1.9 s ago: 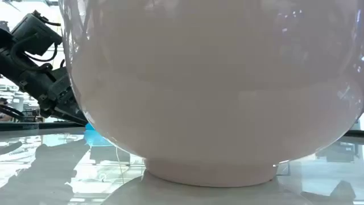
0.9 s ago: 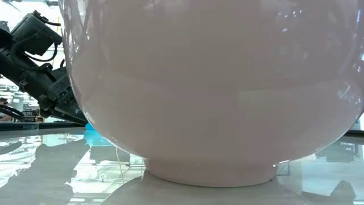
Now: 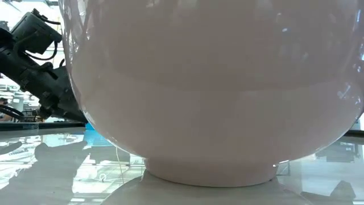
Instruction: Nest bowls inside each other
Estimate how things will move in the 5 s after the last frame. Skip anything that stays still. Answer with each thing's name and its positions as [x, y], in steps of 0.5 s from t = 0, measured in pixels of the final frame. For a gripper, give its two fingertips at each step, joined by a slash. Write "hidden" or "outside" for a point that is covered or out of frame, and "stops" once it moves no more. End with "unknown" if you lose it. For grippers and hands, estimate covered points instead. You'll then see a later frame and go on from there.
robot's left gripper: [89, 120]/[94, 115] [94, 113]/[101, 104] [97, 107]/[104, 97] [113, 64]/[115, 52] [111, 20]/[107, 5] outside outside outside outside outside outside
robot's right gripper: [297, 88]/[297, 89] [290, 79]/[290, 80] [289, 81]/[289, 82] [285, 67]/[285, 68] [287, 25]/[287, 26] outside [247, 48]/[251, 50] [262, 87]/[264, 89] [270, 108]/[272, 111] [271, 128]/[273, 131] [249, 98]/[249, 98]

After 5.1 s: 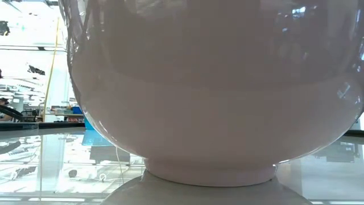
pink ceramic bowl: [214, 71] [214, 71] [215, 70] [214, 68] [189, 86] [184, 92] stops
grey bowl: hidden hidden hidden hidden hidden hidden hidden hidden hidden [1, 31] [55, 7]
robot's left gripper: outside outside outside outside [116, 12]/outside [98, 30]/[97, 16] [50, 36]/[40, 15] [19, 67]/outside outside outside [90, 16]/[90, 16]
robot's right gripper: [245, 81]/[245, 81] outside outside [237, 26]/[237, 26] [207, 76]/[202, 83] [192, 10]/[186, 43] outside outside outside outside outside

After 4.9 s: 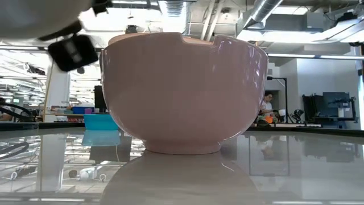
grey bowl: [31, 7] [149, 6] [190, 38] [186, 48] [183, 56] stops
robot's left gripper: [49, 20]/[49, 20] [152, 44]/[152, 44] [174, 78]/[174, 78] [165, 78]/[170, 66] [165, 58]/[171, 43] [151, 29]/[156, 16] [137, 29]/[141, 17] [133, 34]/[138, 24] stops
robot's right gripper: outside outside outside outside outside [205, 37]/[209, 46] [204, 78]/[207, 84] [190, 104]/[191, 109] [182, 113]/[183, 116] [181, 109]/[184, 111] [188, 115]/[190, 118]

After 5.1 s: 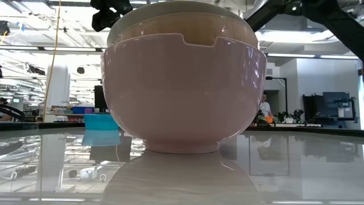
pink ceramic bowl: [184, 92] [184, 92] [184, 92] [184, 92] [184, 92] [184, 92] [180, 88] [177, 86] stops
grey bowl: [183, 56] [183, 56] [183, 56] [183, 54] [184, 52] [183, 49] [180, 44] [177, 40] stops
robot's left gripper: [133, 34]/[138, 23] [133, 34]/[138, 23] [133, 34]/[138, 24] [133, 35]/[138, 25] [132, 39]/[138, 30] [132, 39]/[137, 30] [117, 52]/[122, 45] [98, 83]/[102, 80] [98, 91]/[103, 92] [100, 110]/[105, 110] [103, 129]/[104, 129]
robot's right gripper: [190, 122]/[193, 125] [191, 131]/[191, 132] [181, 94]/[181, 95] [183, 23]/[183, 23] [183, 11]/[183, 11] [186, 44]/[186, 44] [152, 3]/[153, 35] outside/[155, 4] outside outside outside

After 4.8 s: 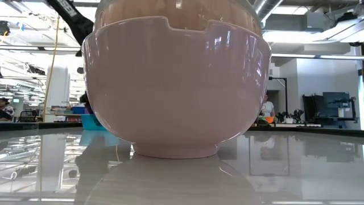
grey bowl: [177, 40] [177, 40] [177, 40] [177, 40] [177, 40] [177, 42] [177, 47] [176, 55] stops
robot's left gripper: [100, 125]/[104, 125] [130, 97]/[130, 97] [136, 11]/[136, 11] outside [175, 21]/[175, 21] [163, 30]/[163, 30] [192, 23]/outside [204, 29]/outside outside outside [115, 2]/outside
robot's right gripper: outside outside outside outside outside outside outside outside outside outside [312, 4]/[310, 14]

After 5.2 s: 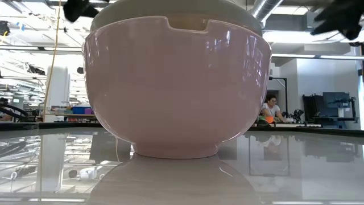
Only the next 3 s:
robot's left gripper: [109, 16]/outside [94, 44]/[96, 31] [90, 65]/[93, 52] [87, 77]/[90, 64] [84, 83]/[87, 72] stops
robot's right gripper: [312, 23]/[310, 32] [312, 41]/[310, 49] [307, 49]/[307, 57] [306, 65]/[306, 73] [311, 71]/[311, 80] [349, 86]/[342, 96] outside

